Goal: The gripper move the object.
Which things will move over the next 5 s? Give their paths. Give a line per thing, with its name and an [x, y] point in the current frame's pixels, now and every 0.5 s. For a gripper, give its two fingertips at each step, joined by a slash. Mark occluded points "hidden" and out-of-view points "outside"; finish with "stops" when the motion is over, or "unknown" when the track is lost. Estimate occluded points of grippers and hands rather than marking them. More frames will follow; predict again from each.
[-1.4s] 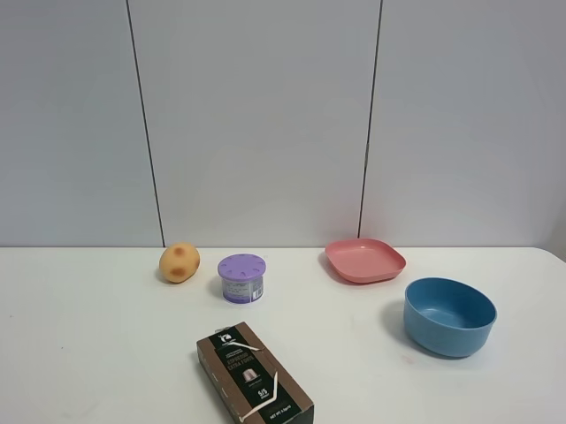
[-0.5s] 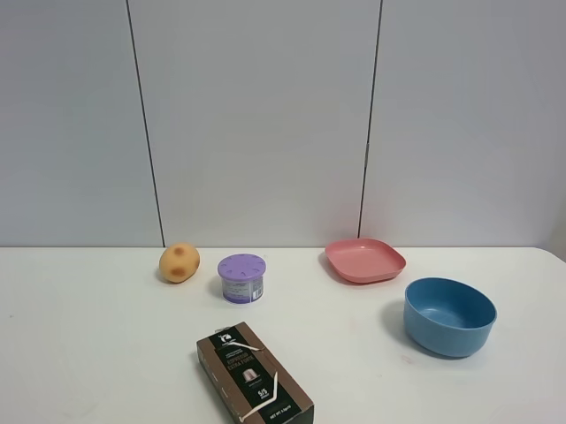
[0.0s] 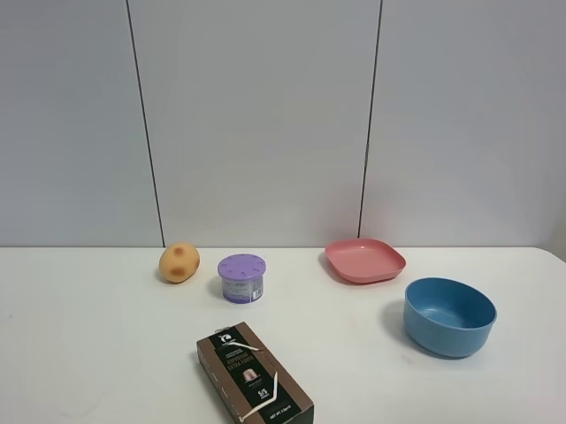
yellow potato with brown spots: [180, 262] [180, 262] [180, 262] [180, 262] [180, 262] [180, 262] [180, 262] [180, 262] [182, 262] [183, 243] [194, 199]
black robot gripper: outside outside outside [152, 166]/[223, 148] [137, 217]/[207, 194] [146, 247]/[210, 223] [154, 266]/[212, 243] [161, 271]/[205, 251] [170, 268]/[196, 254] [174, 245]/[195, 234] [186, 198]/[206, 188]

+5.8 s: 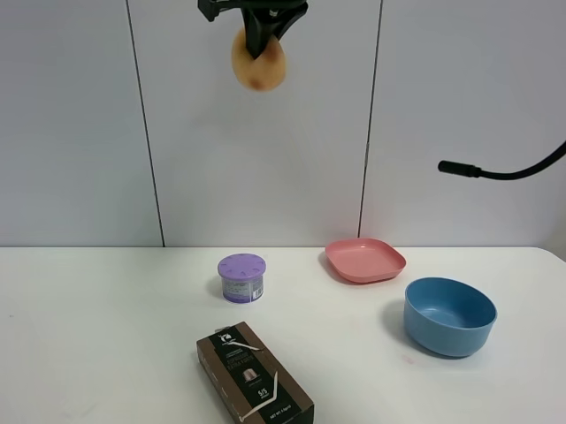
yellow potato with brown spots: [258, 58] [329, 100] [354, 163] [370, 223] [369, 240] [366, 251] [364, 257] stops
black robot gripper: [255, 58]/[270, 49] [324, 98]/[339, 89] [350, 160]/[364, 151] [367, 221]/[379, 213] [367, 210]/[392, 200] [365, 190]/[405, 178] [397, 156]/[452, 140] [466, 108]/[536, 86] [560, 121]/[564, 97] outside outside

